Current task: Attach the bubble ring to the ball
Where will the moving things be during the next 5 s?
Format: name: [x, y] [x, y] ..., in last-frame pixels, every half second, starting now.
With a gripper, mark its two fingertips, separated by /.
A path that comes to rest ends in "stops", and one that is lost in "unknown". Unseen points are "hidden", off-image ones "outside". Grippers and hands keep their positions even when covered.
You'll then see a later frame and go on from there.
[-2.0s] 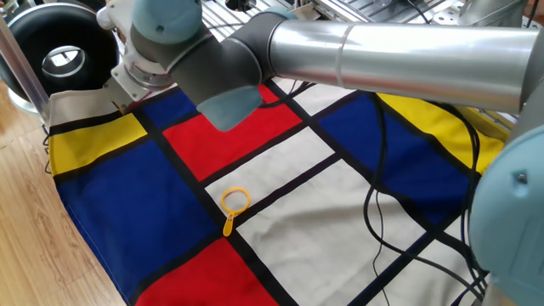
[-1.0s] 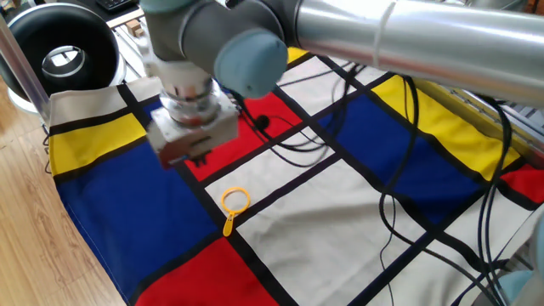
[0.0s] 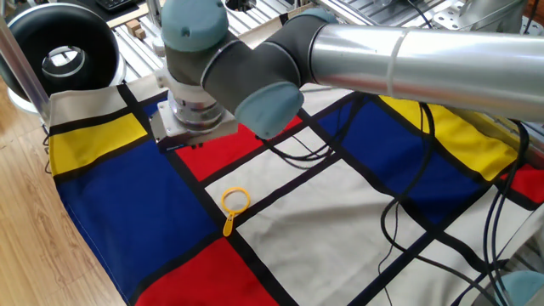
robot gripper: [194, 149]/[201, 147] [205, 175]/[213, 174] [215, 200]/[226, 199] [218, 208]/[244, 205] [230, 220]/[256, 215] [224, 213]/[251, 209] [218, 215]/[246, 211] [215, 214]/[244, 210] [220, 215]/[241, 212] [227, 216]/[238, 215] [227, 217]/[238, 215]

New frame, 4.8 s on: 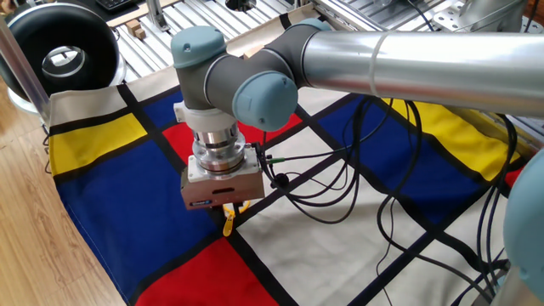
yellow ring with handle: [235, 209] [235, 209] [233, 209] [230, 205] [237, 166] [245, 141] [245, 134] [243, 130] [240, 126] [243, 113] [245, 107]
robot gripper: [227, 217]/[238, 215] [227, 217]/[238, 216] [226, 217]/[237, 215] [225, 215]/[235, 213] [236, 175]/[246, 171] [246, 150]/[255, 145] [247, 142]/[255, 137] [245, 138]/[252, 132] [243, 133]/[248, 126] [247, 118]/[252, 112] [249, 112]/[253, 105]

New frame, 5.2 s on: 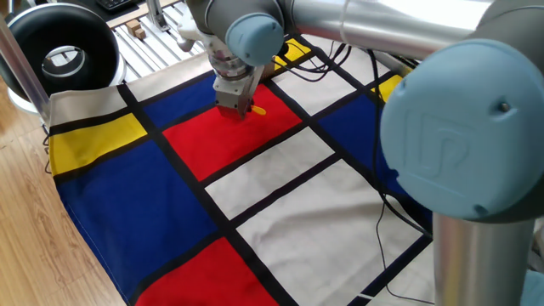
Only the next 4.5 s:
robot gripper: [248, 111]/[252, 105] [249, 112]/[254, 105] [251, 113]/[254, 105] [251, 113]/[255, 106] [251, 113]/[255, 106] [250, 115]/[255, 105] [248, 120]/[254, 102] [241, 121]/[248, 106] [237, 129]/[244, 120] [243, 137]/[249, 133]

